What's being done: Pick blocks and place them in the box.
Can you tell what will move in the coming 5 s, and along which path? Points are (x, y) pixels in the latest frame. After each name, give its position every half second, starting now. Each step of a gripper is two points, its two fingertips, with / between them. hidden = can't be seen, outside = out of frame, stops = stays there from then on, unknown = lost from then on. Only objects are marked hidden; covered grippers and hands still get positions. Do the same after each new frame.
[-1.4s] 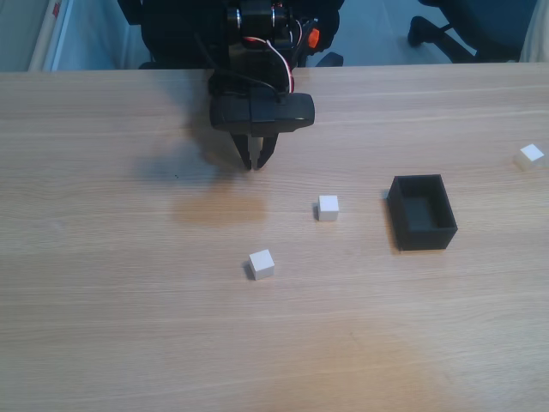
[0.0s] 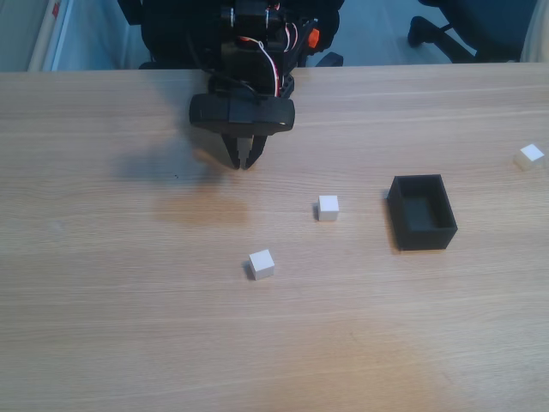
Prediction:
white cube: (328, 208) (328, 208) (328, 208) (328, 208) (328, 208) (322, 207) (340, 201) (432, 181) (419, 203) (413, 211) (413, 211)
gripper: (243, 168)/(243, 168) (264, 174)/(282, 174) (300, 181)/(332, 177) (318, 198)/(348, 193) (318, 213)/(344, 209) (315, 221)/(326, 219) (333, 214)/(343, 213) (433, 195)/(443, 191) (432, 201)/(454, 194) (343, 199)/(343, 199) (294, 212)/(307, 209)

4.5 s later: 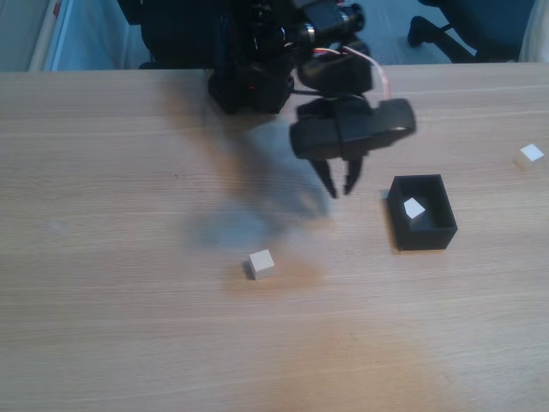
white cube: (262, 264) (262, 264) (262, 264) (261, 265) (259, 265) (257, 265) (274, 251) (377, 197) (394, 209) (411, 220) (421, 227)
gripper: (343, 199)/(343, 199) (294, 212)/(307, 209) (260, 236)/(285, 234) (250, 259)/(276, 258) (246, 271)/(272, 270) (249, 276)/(264, 275) (268, 262)/(278, 260) (373, 210)/(383, 206) (425, 200)/(437, 195) (413, 194)/(421, 192) (312, 174)/(312, 174)

